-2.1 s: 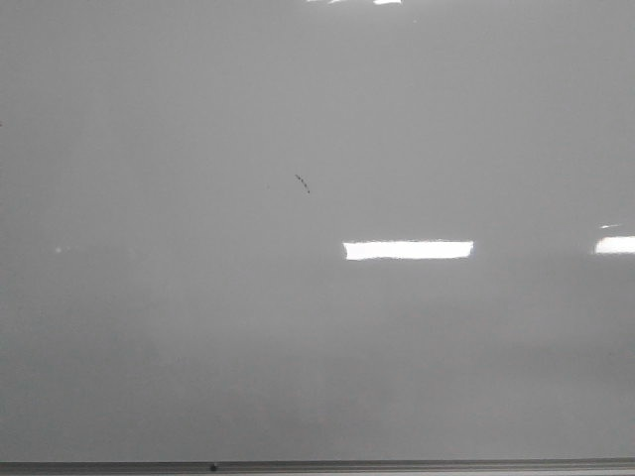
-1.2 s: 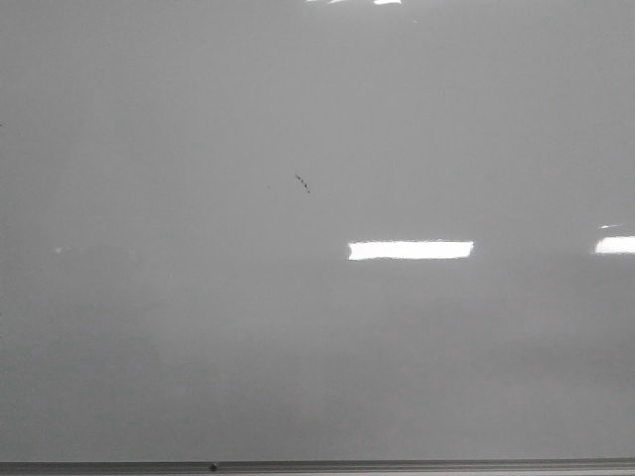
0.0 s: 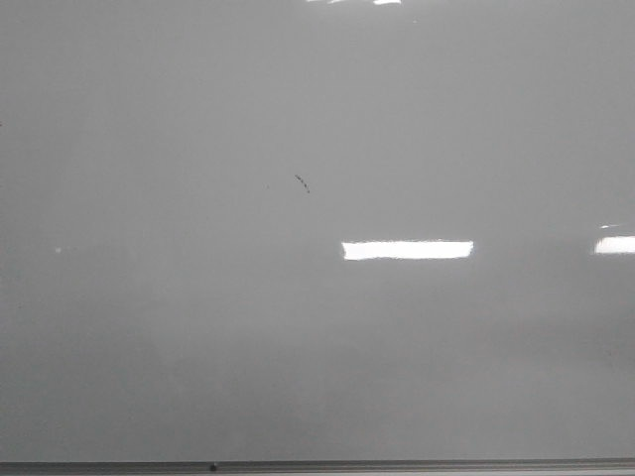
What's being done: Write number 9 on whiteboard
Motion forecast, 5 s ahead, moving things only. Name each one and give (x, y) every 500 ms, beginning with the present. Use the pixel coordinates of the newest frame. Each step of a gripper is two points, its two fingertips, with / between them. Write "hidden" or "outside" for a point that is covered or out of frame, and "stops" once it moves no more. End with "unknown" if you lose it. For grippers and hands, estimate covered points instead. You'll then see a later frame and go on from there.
black marker with red taped attachment: hidden hidden hidden hidden hidden hidden hidden hidden hidden (185, 28) (213, 27)
robot's left gripper: outside outside outside outside outside outside/(13, 288) outside/(42, 298) outside/(10, 303) (25, 186)/(41, 185) (291, 191)/(289, 214) (312, 190)/(310, 215)

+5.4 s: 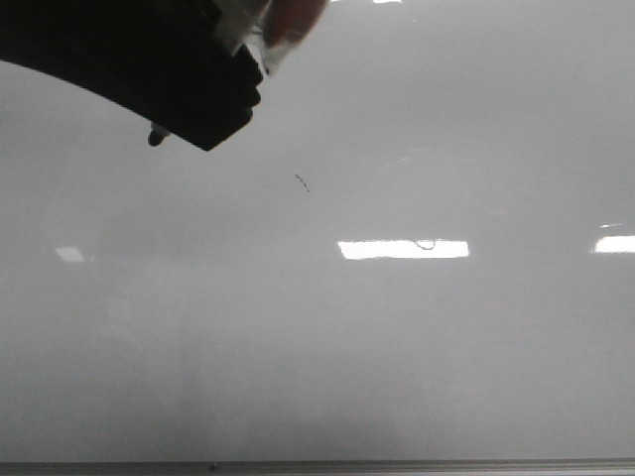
black marker with red taped attachment: (235, 27) (236, 29) (331, 14) (355, 23) (307, 55) (329, 73) (345, 96) (343, 176) (222, 86) (153, 27) (164, 36)
robot's left gripper: (314, 187)/(312, 212) (313, 187)/(310, 225) (95, 71)/(119, 104) outside outside outside outside outside (63, 82)/(71, 136) (213, 153)/(215, 221) (235, 159)/(237, 180)
robot's right gripper: outside outside outside outside (315, 16)/(334, 22) (315, 72)/(333, 75) (359, 26)/(377, 30) (345, 160)/(362, 161) (213, 36)/(226, 28) outside outside

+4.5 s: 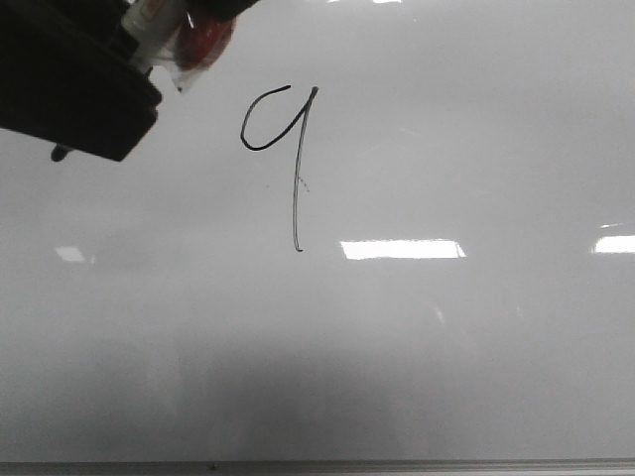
black marker with red taped attachment: (152, 26) (164, 36) (94, 32) (5, 25) hidden hidden hidden hidden hidden hidden hidden
robot's left gripper: (214, 153)/(217, 221) (235, 159)/(237, 179) (223, 155)/(227, 171) (7, 142)/(18, 144) outside outside outside/(4, 248) outside/(10, 210) outside outside outside

